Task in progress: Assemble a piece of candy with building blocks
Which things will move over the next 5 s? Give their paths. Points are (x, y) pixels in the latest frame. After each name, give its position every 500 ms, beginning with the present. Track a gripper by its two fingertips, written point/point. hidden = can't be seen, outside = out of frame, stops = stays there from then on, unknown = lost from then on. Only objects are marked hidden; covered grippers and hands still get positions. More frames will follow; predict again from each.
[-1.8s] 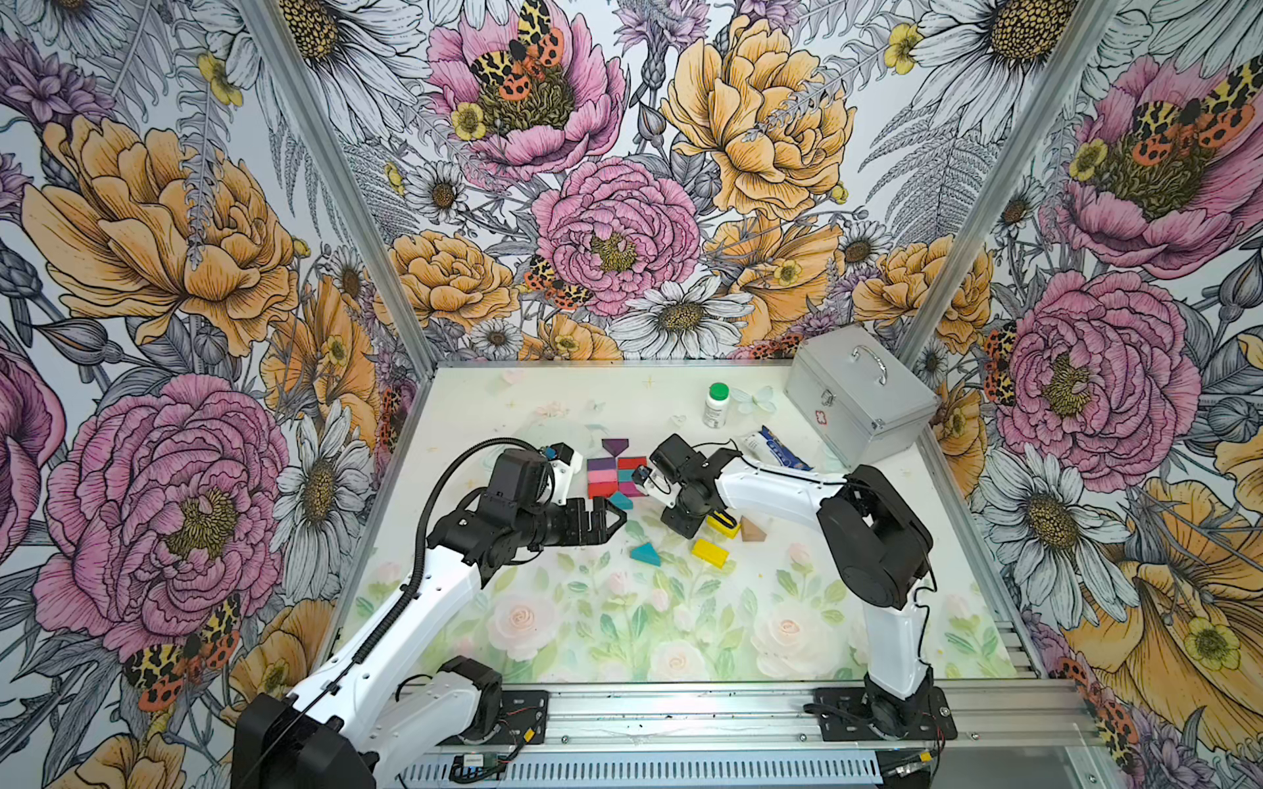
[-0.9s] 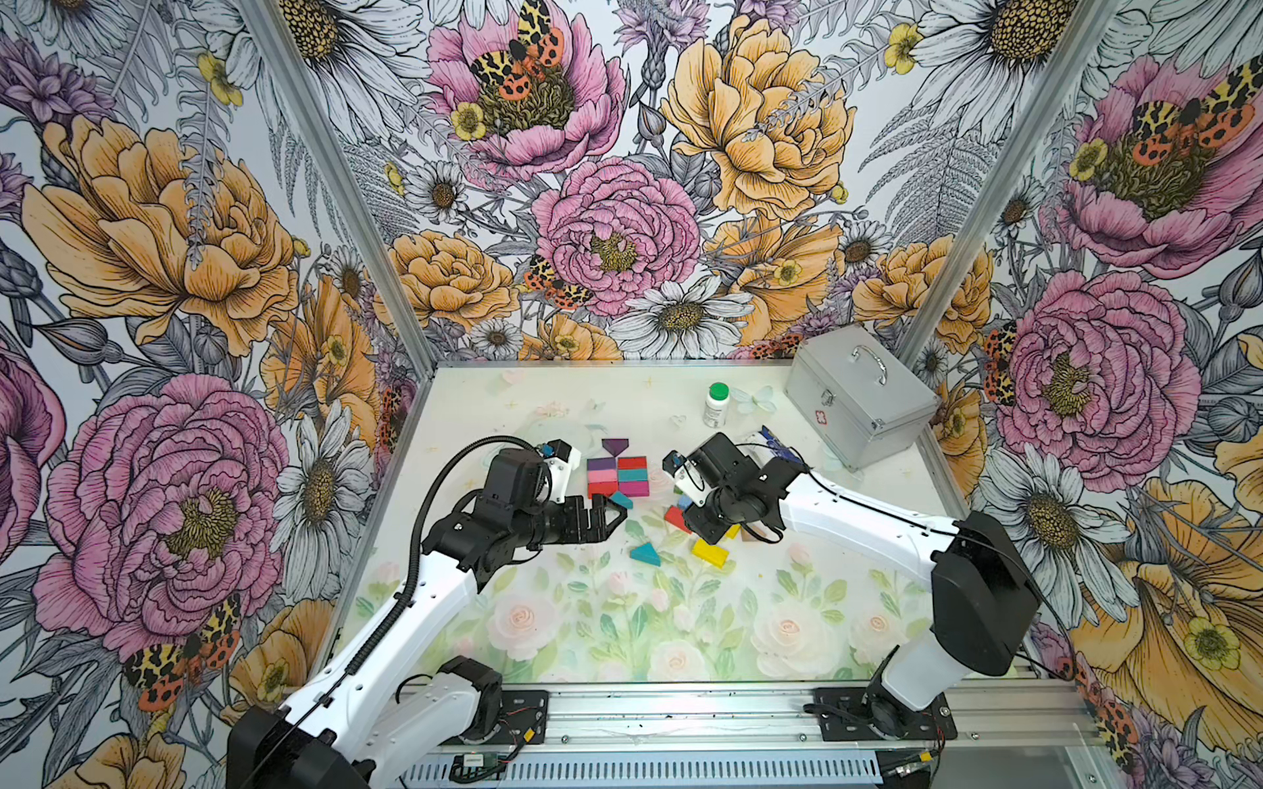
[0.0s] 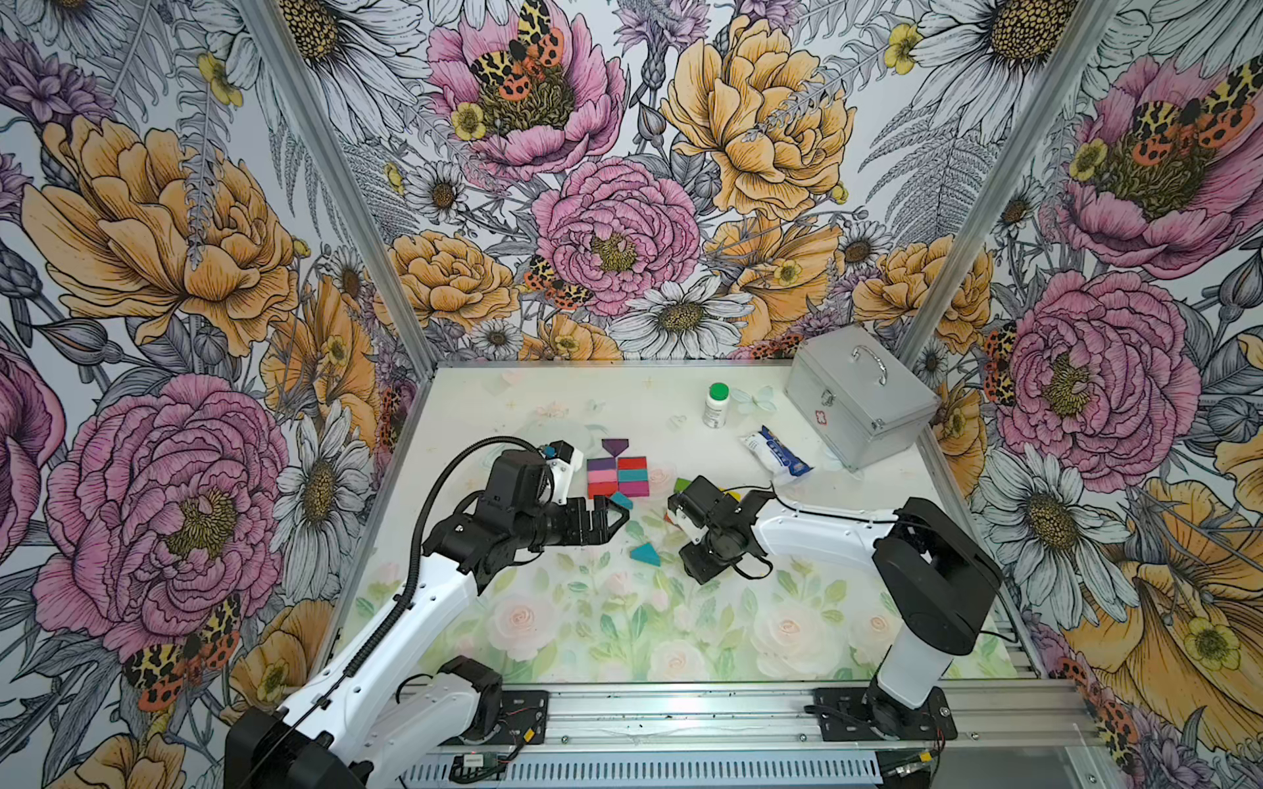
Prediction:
left gripper: (629, 513)/(629, 519) (637, 511)/(637, 517) (650, 507)/(650, 513) (668, 509)/(668, 515) (674, 506)/(674, 512) (681, 503)/(681, 509) (686, 498)/(686, 504) (703, 486)/(701, 498) (711, 497)/(711, 511) (719, 509)/(719, 523) (730, 502)/(730, 516)
right gripper: (689, 574)/(703, 584) (698, 556)/(712, 565) (702, 549)/(716, 559) (710, 556)/(724, 564) (723, 551)/(736, 559) (726, 542)/(740, 550) (725, 533)/(738, 542) (740, 515)/(744, 523) (744, 514)/(746, 522) (749, 507)/(751, 515) (752, 503)/(752, 511)

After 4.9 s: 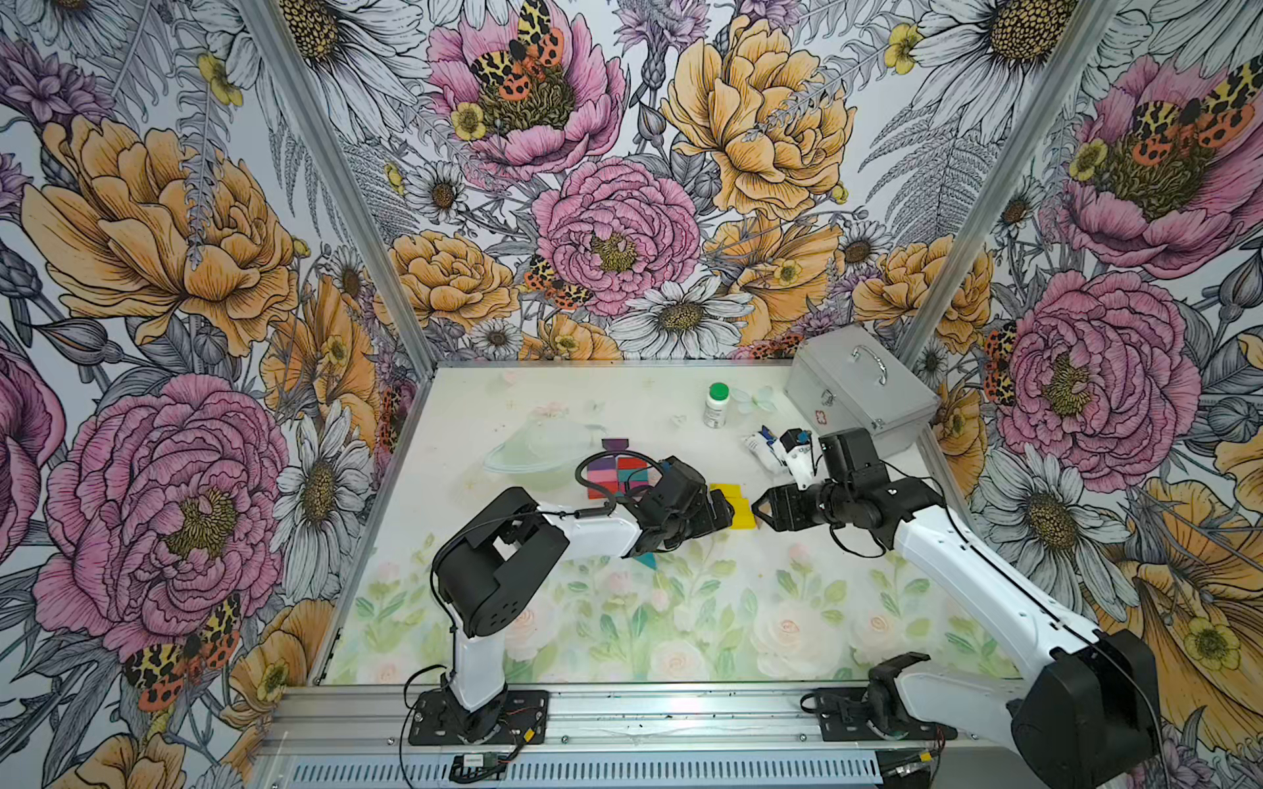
left gripper: (730, 505)/(730, 519) (729, 492)/(729, 503) (731, 476)/(731, 486) (736, 458)/(736, 467) (739, 461)/(739, 471) (743, 460)/(743, 470) (744, 459)/(744, 469) (740, 465)/(740, 475) (724, 460)/(724, 472) (712, 459)/(712, 470) (712, 464)/(713, 476)

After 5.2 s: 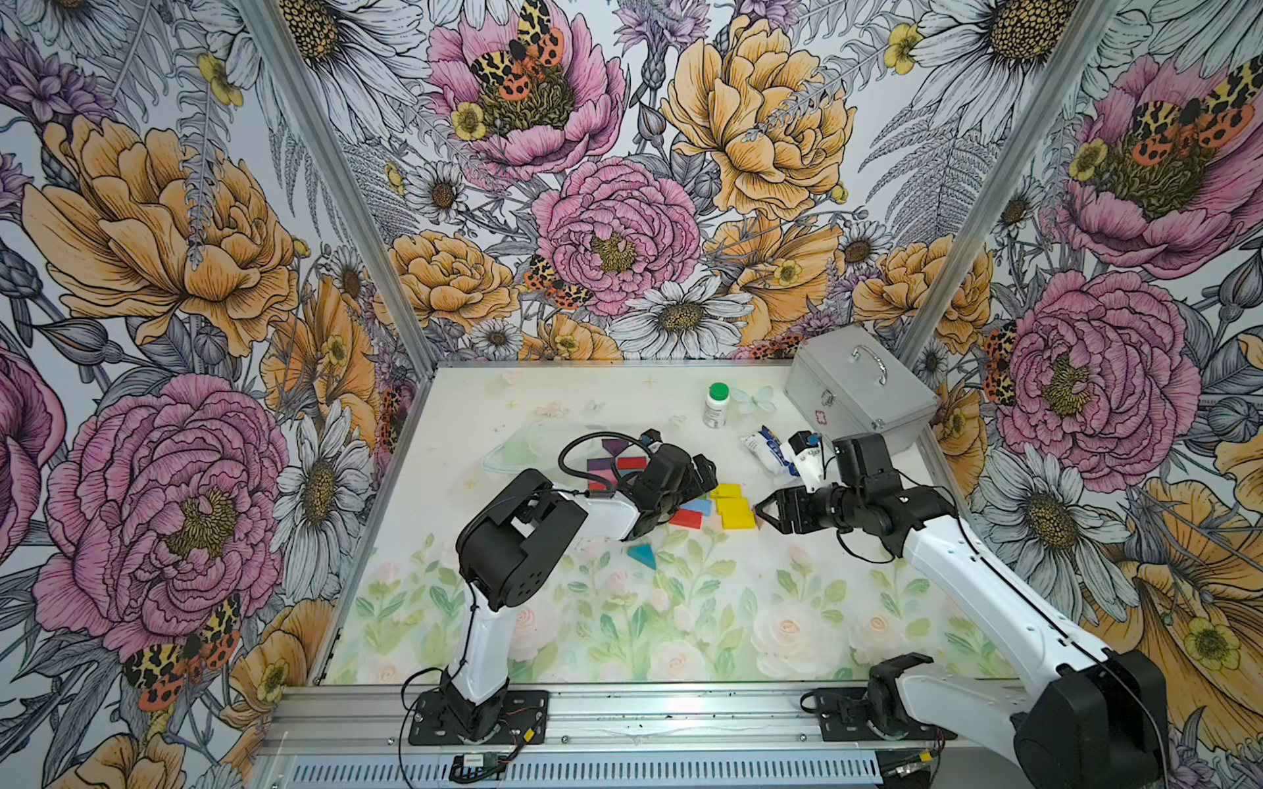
left gripper: (712, 467)/(714, 479) (714, 475)/(716, 487) (716, 477)/(720, 489) (724, 477)/(726, 489) (720, 494)/(721, 506) (730, 537)/(729, 550) (741, 551)/(739, 564) (746, 535)/(744, 548) (751, 520)/(749, 532) (736, 510)/(734, 521) (715, 503)/(714, 512)

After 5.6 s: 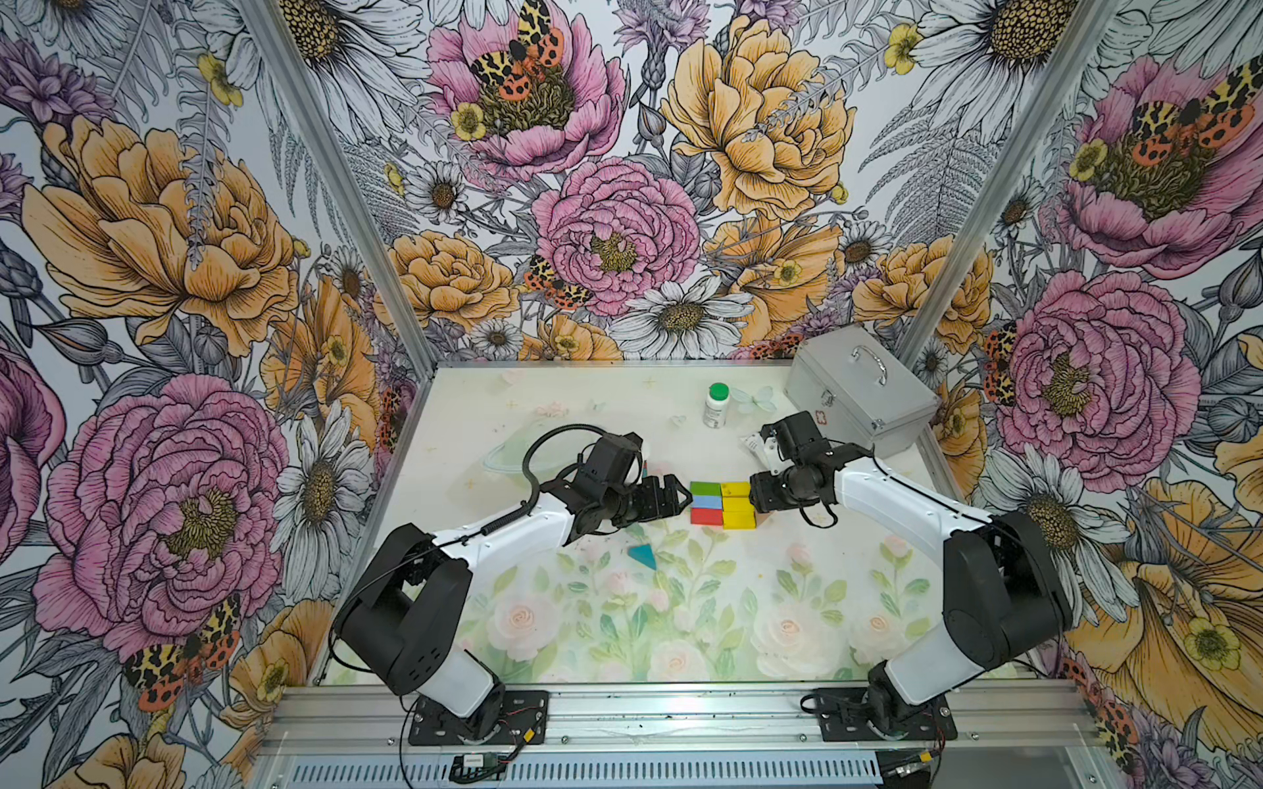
tan triangular block: (762, 513) (769, 516) (777, 520) (786, 524) (798, 528) (799, 529) (799, 529) hidden hidden hidden hidden
right gripper: (750, 497)/(754, 509) (755, 501)/(760, 513) (760, 506)/(767, 517) (766, 509)/(774, 521) (778, 511)/(786, 523) (753, 473)/(758, 484) (729, 454)/(733, 464) (727, 459)/(730, 470) (730, 469)/(729, 481) stops

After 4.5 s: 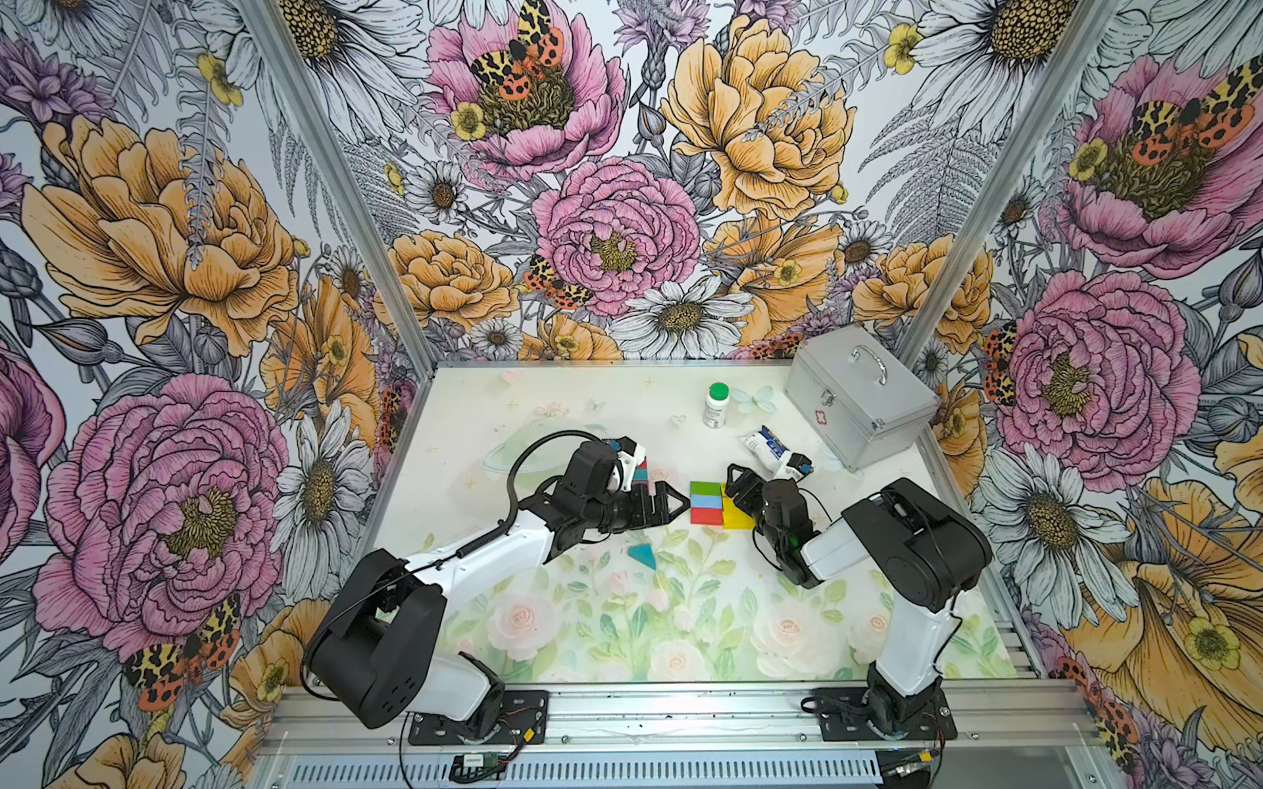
left gripper: (691, 499)/(691, 505) (691, 499)/(691, 505) (691, 499)/(691, 505) (684, 505)/(684, 511) (675, 509)/(675, 514) (671, 507)/(671, 513) (671, 507)/(671, 513) (671, 507)/(671, 513) (670, 507)/(670, 513) (662, 522)/(662, 529) (660, 548)/(658, 556)
right gripper: (728, 466)/(726, 479) (728, 467)/(724, 479) (730, 466)/(728, 479) (725, 469)/(728, 481) (712, 515)/(716, 525) (702, 528)/(706, 538) (701, 527)/(705, 537) (699, 525)/(703, 535) (699, 525)/(703, 535) (702, 528)/(706, 538) (708, 542)/(712, 553)

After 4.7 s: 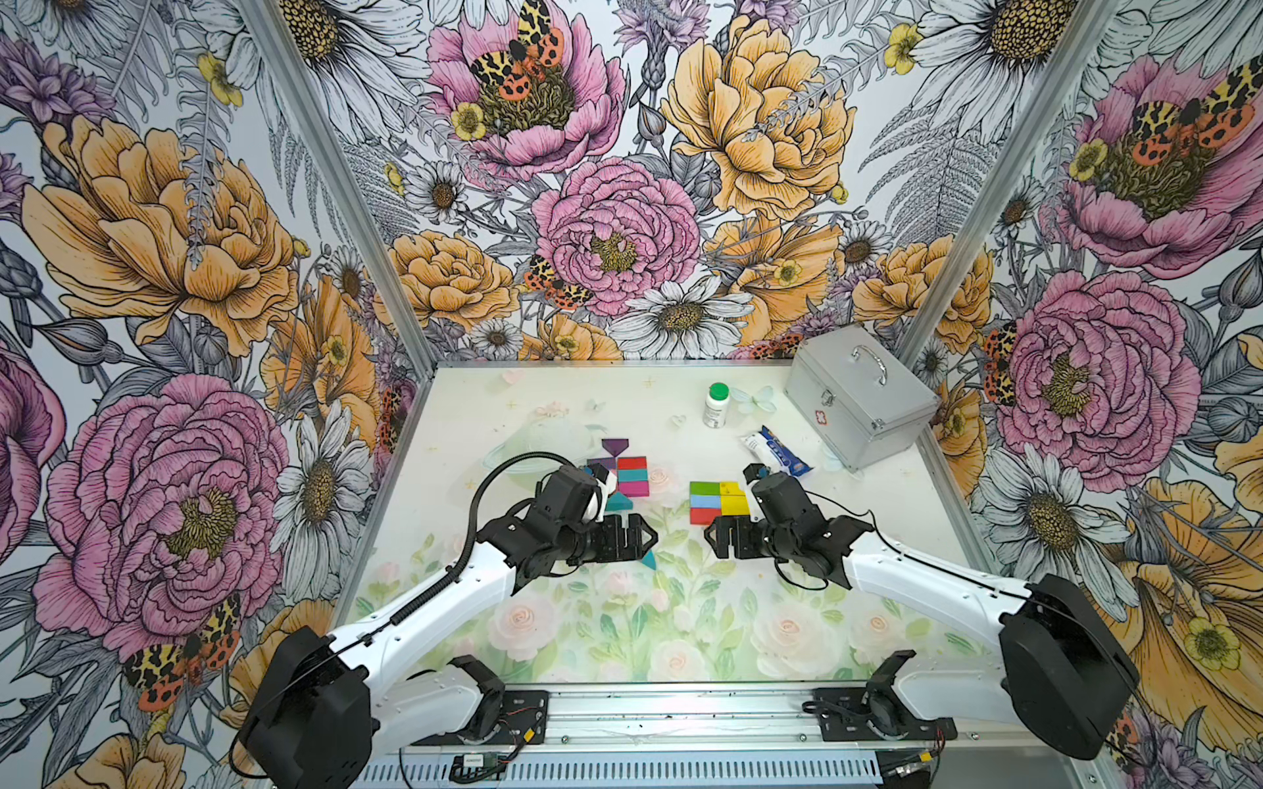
left gripper: (657, 533)/(657, 540) (663, 558)/(659, 567) (666, 577)/(660, 586) (664, 572)/(657, 582) (671, 568)/(663, 578) (709, 560)/(703, 568) (704, 555)/(697, 558) (696, 552)/(687, 551) stops
right gripper: (705, 531)/(708, 540) (710, 550)/(715, 561) (714, 566)/(720, 578) (717, 563)/(723, 575) (727, 553)/(733, 565) (763, 528)/(767, 538) (785, 514)/(789, 525) (798, 506)/(802, 518) stops

